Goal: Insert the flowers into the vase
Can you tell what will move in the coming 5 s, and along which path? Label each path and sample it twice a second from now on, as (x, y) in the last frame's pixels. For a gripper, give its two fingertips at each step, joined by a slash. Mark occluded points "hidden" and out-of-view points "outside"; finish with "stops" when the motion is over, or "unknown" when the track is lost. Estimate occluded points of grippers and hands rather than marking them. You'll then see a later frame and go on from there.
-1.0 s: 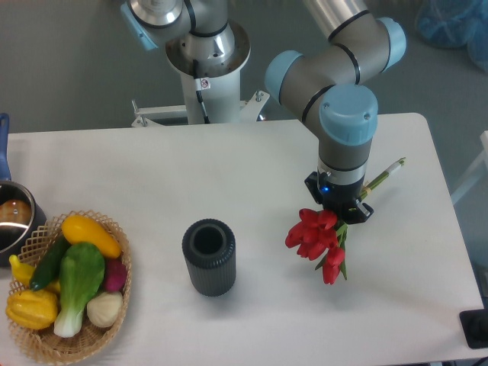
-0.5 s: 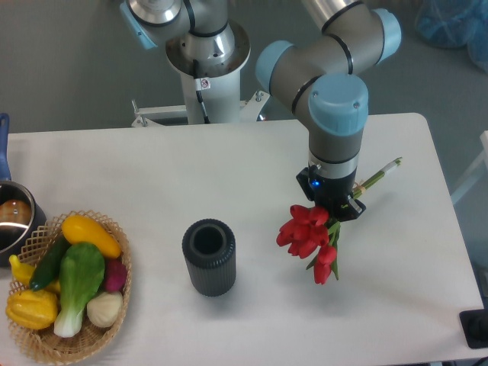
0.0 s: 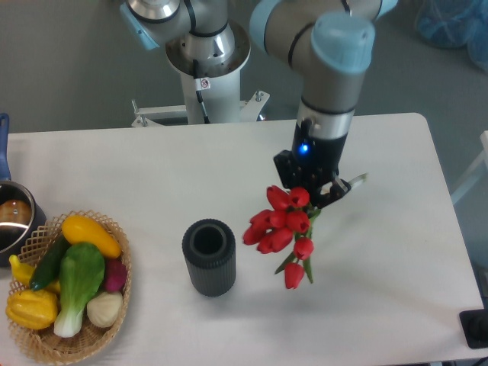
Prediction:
red tulip bouquet: (294, 225) (241, 219) (217, 203) (224, 187) (229, 189) (234, 199) (234, 205) (231, 211) (226, 216) (222, 222) (213, 226)
gripper: (302, 212)/(302, 212) (251, 213)/(251, 213) (222, 204)/(222, 204) (230, 183)/(227, 181) (231, 188)/(229, 185) (237, 201)/(234, 199) (237, 205)/(235, 202) (233, 212)/(230, 209) (230, 216)/(227, 213) (226, 219)/(222, 214) (224, 224)/(214, 215)

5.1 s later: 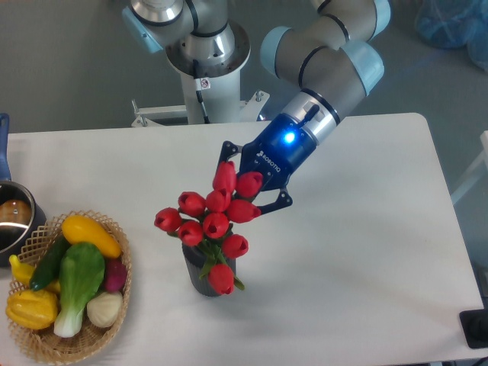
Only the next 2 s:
red tulip bouquet: (211, 226) (212, 234) (207, 242) stops
gripper: (224, 226)/(211, 213) (233, 234)/(199, 201) (242, 228)/(200, 190) (264, 204)/(217, 167) (342, 186)/(286, 160)

